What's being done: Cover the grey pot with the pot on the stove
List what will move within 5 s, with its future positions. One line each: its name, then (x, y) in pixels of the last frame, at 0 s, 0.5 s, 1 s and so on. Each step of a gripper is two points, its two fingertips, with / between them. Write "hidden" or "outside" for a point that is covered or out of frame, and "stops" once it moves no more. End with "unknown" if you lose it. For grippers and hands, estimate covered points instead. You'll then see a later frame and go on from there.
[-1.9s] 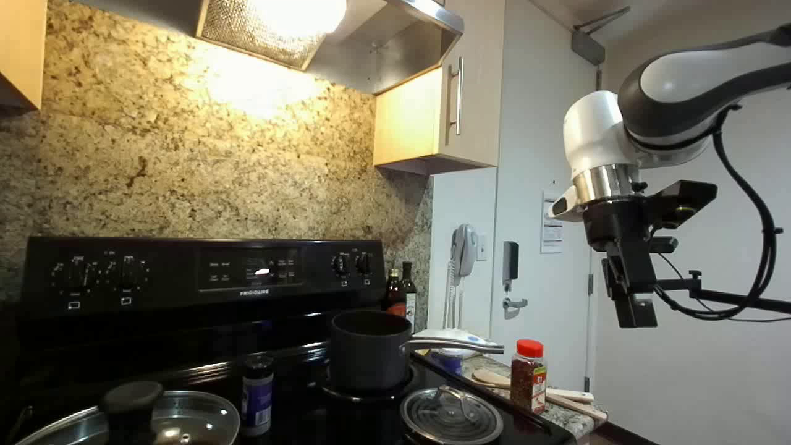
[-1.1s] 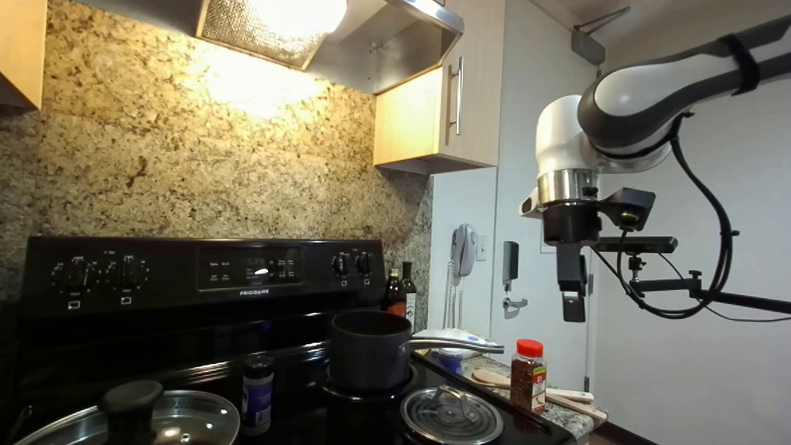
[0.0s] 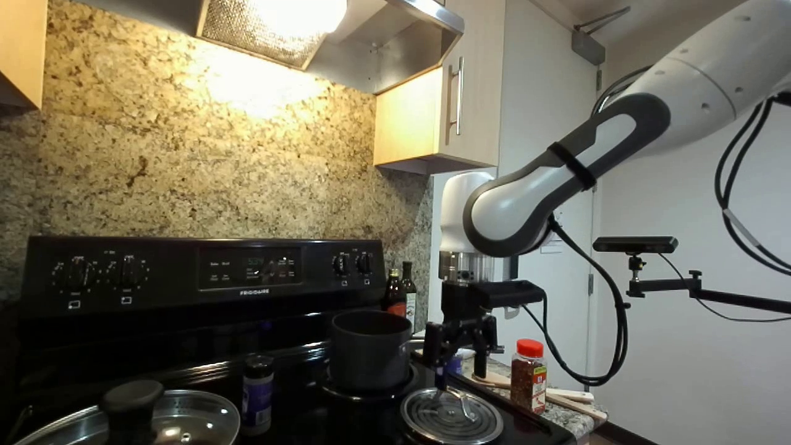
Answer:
gripper: (479, 377)/(443, 388) (469, 384)/(431, 397) (455, 381)/(418, 393) (453, 383)/(416, 394) (454, 384)/(417, 395) (453, 385)/(417, 397) (457, 372)/(420, 382) (480, 339)/(443, 346) (483, 334)/(447, 341) (483, 335)/(446, 342) (480, 353)/(443, 363)

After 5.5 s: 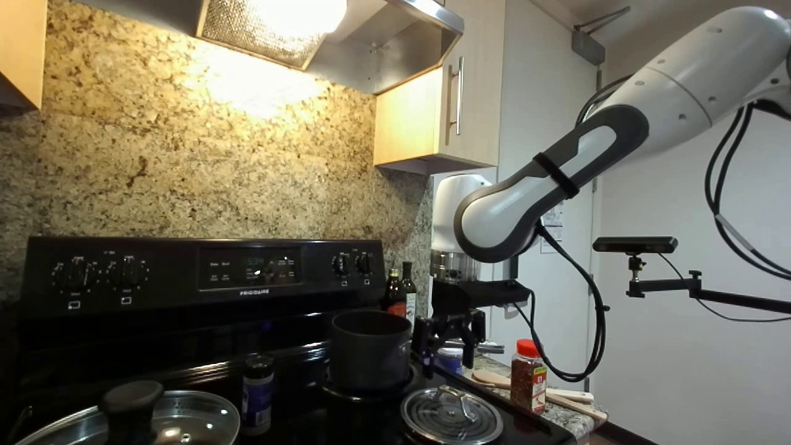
small glass lid with metal handle: (451, 415) (451, 415) (451, 415) (450, 415) (454, 414) (448, 388) (424, 349) (397, 308) (388, 297) (379, 293) (372, 297)
gripper: (467, 367)/(430, 376) (467, 383)/(431, 396) (455, 394)/(434, 403) (446, 399)/(438, 403) (448, 398)/(441, 402) (446, 375)/(439, 379) (416, 328)/(409, 330) (395, 292)/(388, 294) (393, 296)/(385, 298) (376, 277)/(369, 278) (372, 287)/(365, 288)

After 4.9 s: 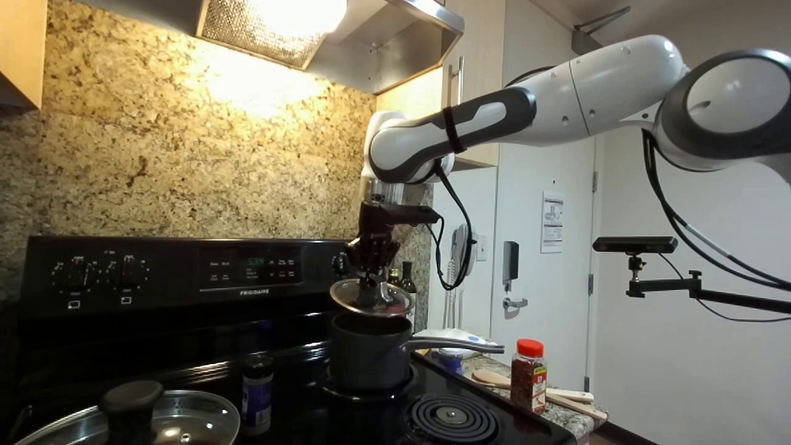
small glass lid with metal handle: (372, 297) (371, 299) (370, 300) (370, 300) (369, 306) (368, 310) (366, 311) (363, 312) (371, 306) (381, 307) (379, 315)
gripper: (373, 286)/(365, 287) (371, 290)/(364, 292) (375, 290)/(367, 291) (372, 289)/(364, 290) (372, 296)/(363, 297) (371, 299)/(362, 301) (368, 301)/(359, 301) (366, 302)/(357, 302) (373, 296)/(364, 297) (391, 297)/(383, 297) (384, 309)/(376, 309)

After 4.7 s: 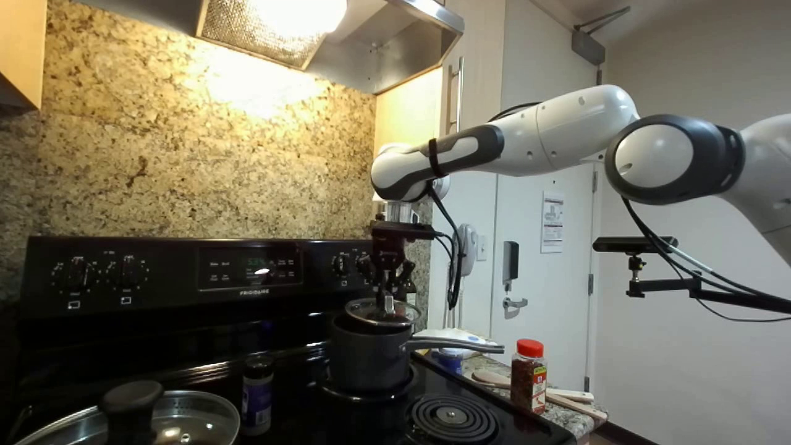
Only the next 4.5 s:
gripper: (389, 302)/(380, 302) (384, 309)/(375, 309) (380, 311)/(372, 311) (378, 309)/(370, 309) (375, 311)/(366, 312) (381, 300)/(356, 301) (392, 266)/(359, 264) (431, 275)/(402, 277) (483, 263)/(455, 262) (528, 256)/(505, 254)

